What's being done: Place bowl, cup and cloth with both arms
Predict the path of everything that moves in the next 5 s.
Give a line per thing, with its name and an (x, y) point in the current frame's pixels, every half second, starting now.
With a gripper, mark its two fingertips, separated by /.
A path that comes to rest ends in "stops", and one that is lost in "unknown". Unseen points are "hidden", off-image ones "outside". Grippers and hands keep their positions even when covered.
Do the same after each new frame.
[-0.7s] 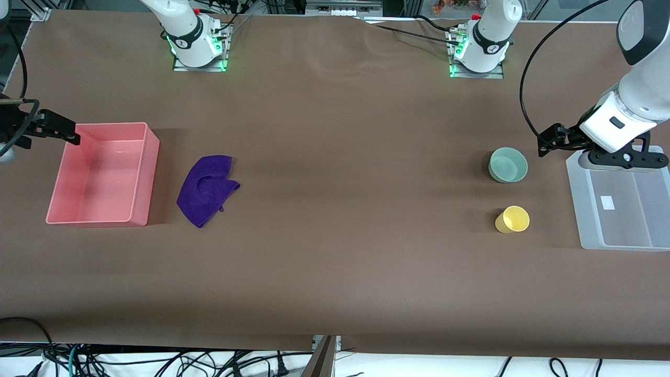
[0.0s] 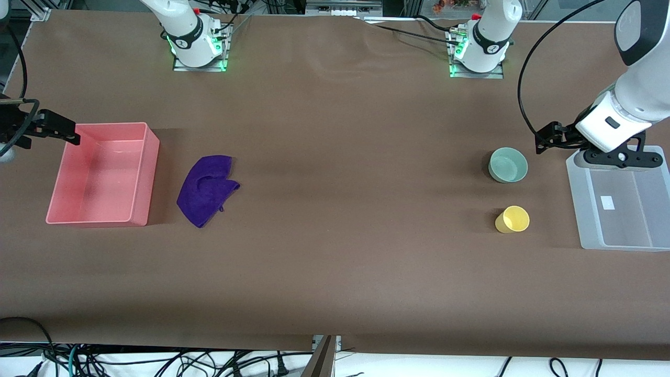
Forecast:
green bowl: (508, 164) (508, 164) (508, 164) (508, 164) (508, 164) (509, 165) (540, 165) (596, 167) (618, 180) (615, 184) (612, 188)
purple cloth: (206, 190) (206, 190) (206, 190) (206, 190) (206, 190) (206, 190) (207, 190) (205, 190) (187, 191) (158, 188) (130, 185)
robot's left gripper: (539, 150)/(579, 153) (536, 148)/(575, 151) (543, 144)/(578, 153) (524, 162)/(551, 176) (512, 169)/(533, 183) (518, 178)/(521, 181) (544, 172)/(544, 172) (626, 176)/(627, 177) (626, 199)/(627, 199) (628, 194)/(646, 208) (573, 202)/(603, 217)
robot's right gripper: (32, 144)/(77, 141) (32, 144)/(77, 141) (31, 145)/(76, 141) (58, 143)/(99, 139) (136, 172)/(168, 167) (167, 179)/(195, 175) (188, 188)/(213, 183) (203, 189)/(209, 187) (161, 176)/(163, 176) (75, 158)/(78, 157) (77, 162)/(85, 159)

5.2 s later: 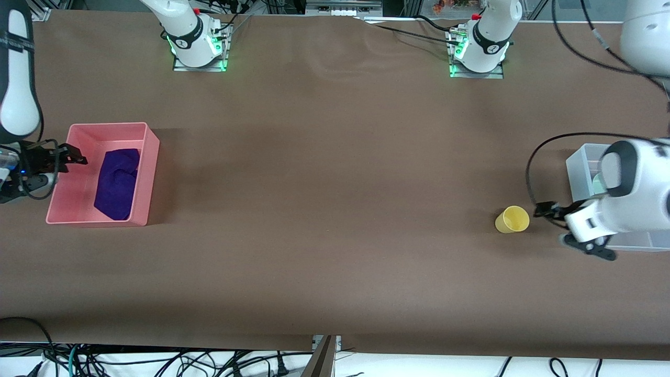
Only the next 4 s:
yellow cup: (512, 219) (511, 219) (521, 217) (578, 200) (618, 189) (616, 192) (616, 193) hidden (617, 194)
robot's left gripper: (536, 214)/(565, 225) (514, 222)/(531, 227) (528, 225)/(529, 225) (595, 205)/(596, 206) (638, 194)/(639, 195) (629, 196)/(631, 197) (626, 190)/(649, 204) (580, 177)/(615, 191) (544, 165)/(582, 177)
robot's right gripper: (68, 169)/(85, 162) (71, 160)/(105, 150) (50, 139)/(92, 132) (24, 135)/(71, 130) (35, 134)/(80, 131) stops

